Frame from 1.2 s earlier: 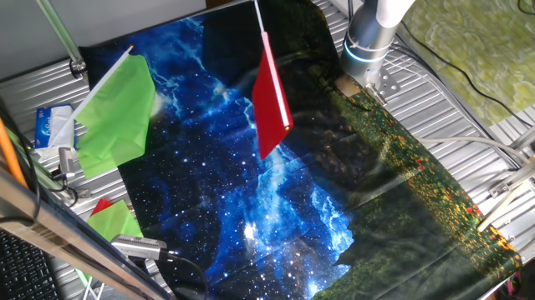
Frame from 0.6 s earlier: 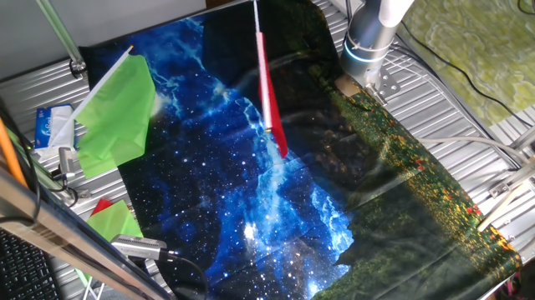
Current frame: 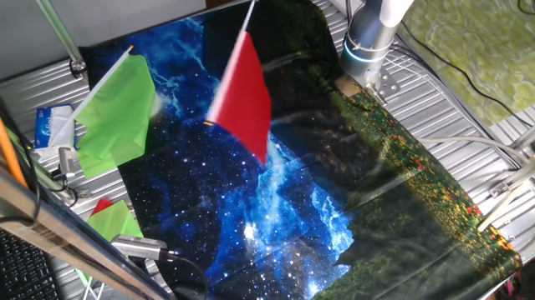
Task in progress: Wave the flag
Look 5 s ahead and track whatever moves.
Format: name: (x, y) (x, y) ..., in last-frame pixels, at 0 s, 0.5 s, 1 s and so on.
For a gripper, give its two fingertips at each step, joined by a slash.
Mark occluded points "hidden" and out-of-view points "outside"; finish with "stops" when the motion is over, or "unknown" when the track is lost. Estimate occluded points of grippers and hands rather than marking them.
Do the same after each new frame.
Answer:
red flag with white stick: (242, 92) (221, 79) (200, 66) (192, 62) (194, 65) (195, 69) (196, 73) (201, 81) (204, 91) (203, 106) (205, 117)
gripper: outside outside outside outside outside outside (250, 7)/(249, 6) (249, 22)/(249, 22) (253, 36)/(252, 35) (256, 59)/(255, 58) (258, 80)/(257, 79)

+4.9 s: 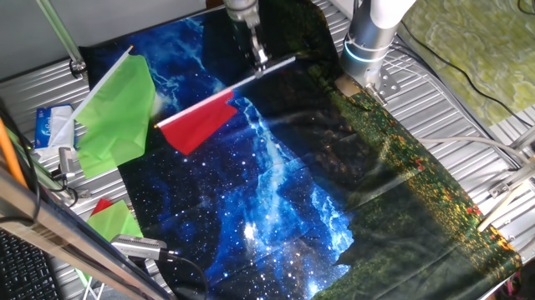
red flag with white stick: (205, 116) (206, 123) (206, 123) (206, 123) (206, 124) (202, 128) (196, 135) stops
gripper: (258, 76)/(258, 76) (260, 88)/(260, 88) (262, 91)/(261, 90) stops

